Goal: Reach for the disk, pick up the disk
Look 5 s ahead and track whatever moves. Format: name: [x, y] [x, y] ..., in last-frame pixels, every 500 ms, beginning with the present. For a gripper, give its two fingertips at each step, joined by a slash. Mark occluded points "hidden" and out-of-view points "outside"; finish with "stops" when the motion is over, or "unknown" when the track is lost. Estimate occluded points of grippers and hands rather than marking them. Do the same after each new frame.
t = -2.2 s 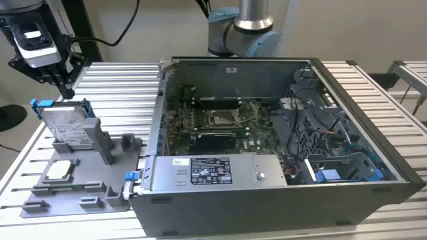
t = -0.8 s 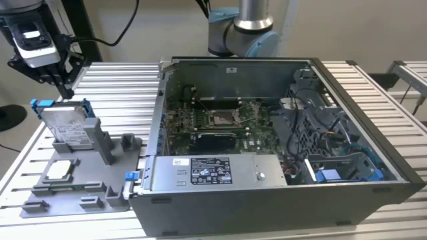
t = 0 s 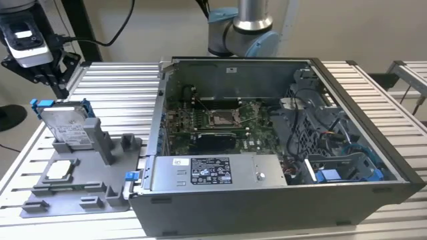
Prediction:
black two-finger gripper: [61, 97]/[65, 97] [55, 97]/[59, 97] [48, 97]/[52, 96] [45, 96]/[49, 96] [43, 96]/[47, 95] stops

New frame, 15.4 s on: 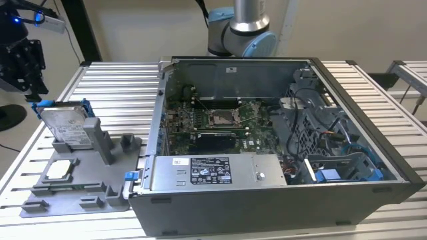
black two-finger gripper: [35, 101]/[42, 93] [34, 101]/[42, 93] [34, 102]/[43, 92] [33, 102]/[43, 92] [32, 103]/[44, 91] [31, 104]/[45, 90] [32, 105]/[45, 91] [33, 106]/[46, 92] [35, 108]/[47, 93] [36, 110]/[49, 95] [38, 111]/[50, 97]

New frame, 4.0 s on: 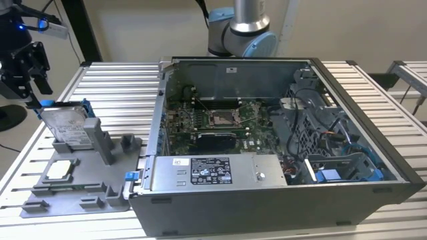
black two-finger gripper: [35, 108]/[47, 93] [36, 110]/[49, 95] [38, 111]/[50, 97] [39, 113]/[51, 99] [41, 114]/[53, 100] [43, 116]/[55, 102] [45, 118]/[56, 103] [47, 119]/[58, 105] [49, 121]/[59, 106] [50, 122]/[61, 108] [51, 124]/[62, 109]

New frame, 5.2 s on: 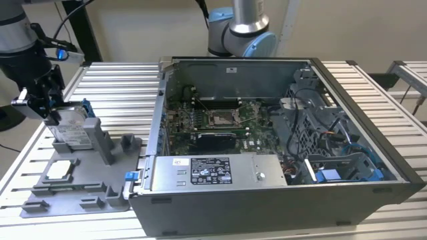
black two-finger gripper: [52, 125]/[63, 110] [53, 127]/[64, 111] [54, 127]/[65, 113] [55, 129]/[65, 113] [55, 129]/[66, 114] [55, 129]/[66, 114] [55, 129]/[66, 114] [56, 128]/[64, 117] stops

